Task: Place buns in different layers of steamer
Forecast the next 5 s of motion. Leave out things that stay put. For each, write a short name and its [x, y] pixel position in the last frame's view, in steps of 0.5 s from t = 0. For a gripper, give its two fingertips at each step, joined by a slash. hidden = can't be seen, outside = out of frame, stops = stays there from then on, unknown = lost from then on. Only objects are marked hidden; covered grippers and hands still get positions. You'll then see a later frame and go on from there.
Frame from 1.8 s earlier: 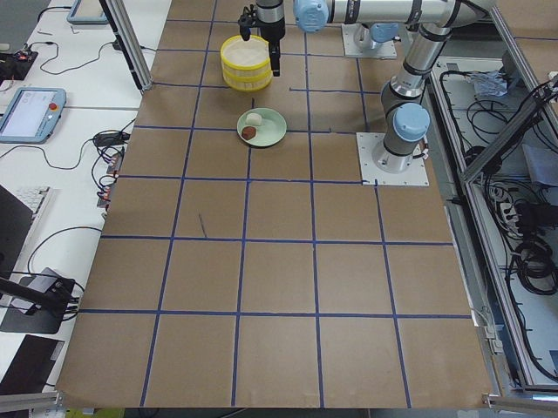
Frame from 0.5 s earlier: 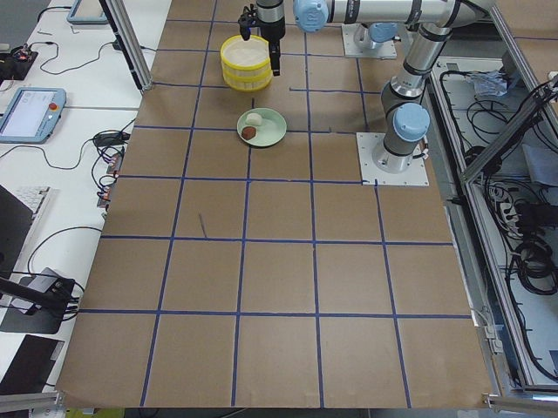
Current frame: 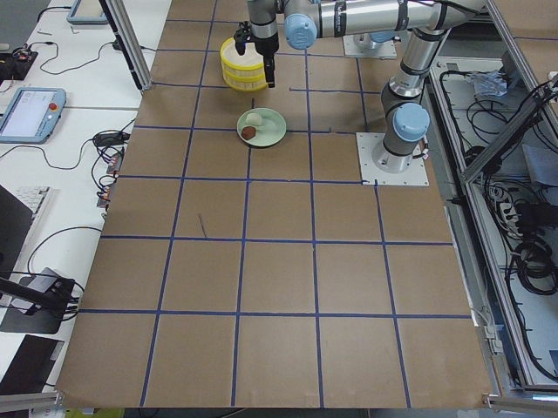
white bun: [254, 119] [254, 119] [254, 119] [254, 119] [254, 119] [248, 105] [241, 88] [243, 84] [246, 79] [248, 76] hidden
yellow steamer layer: [246, 57] [246, 57] [246, 57] [248, 50] [250, 42] [254, 24] [259, 6] [259, 4] [259, 2] [258, 3] [254, 14]
left gripper: [271, 87]/[269, 80] [265, 103]/[263, 96] [259, 120]/[257, 111] [257, 122]/[255, 114] [256, 122]/[254, 115] [251, 106]/[249, 99] [245, 88]/[243, 82] [246, 78]/[244, 72] [248, 68]/[246, 62] [246, 67]/[245, 60] [238, 93]/[239, 85]
right gripper: outside outside [246, 40]/[246, 34] [248, 35]/[248, 30] [252, 29]/[252, 25] outside outside outside outside outside [253, 8]/[253, 3]

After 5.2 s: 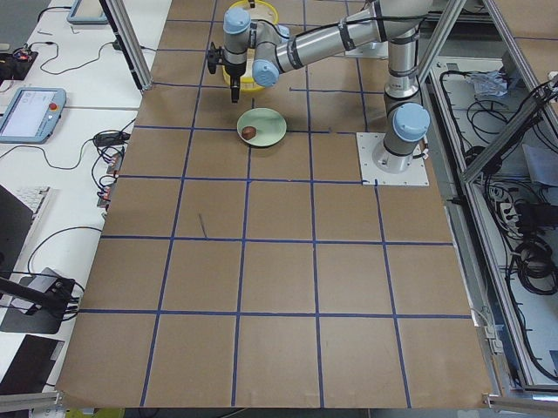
brown bun: [248, 132] [248, 132] [248, 132] [248, 127] [247, 107] [246, 86] [245, 69] [244, 56] [244, 43] [245, 50] [246, 57]
yellow steamer layer: [252, 18] [251, 31] [249, 44] [248, 54] stops
left gripper: [235, 103]/[236, 95] [238, 116]/[239, 108] [241, 129]/[243, 120] [243, 133]/[245, 124] [242, 111]/[244, 103] [242, 89]/[244, 82] [242, 72]/[244, 65] [243, 59]/[245, 52] [243, 47]/[246, 40] [244, 54]/[246, 47] [245, 60]/[246, 54]
right gripper: [253, 8]/[253, 3] [253, 20]/[253, 16] [253, 32]/[253, 28] [253, 41]/[253, 37] outside outside outside outside outside outside outside

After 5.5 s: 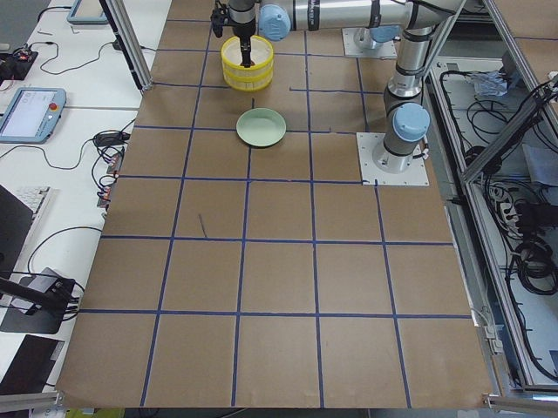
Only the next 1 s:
left gripper: [246, 67]/[247, 60] [264, 70]/[263, 63] [276, 72]/[274, 65]

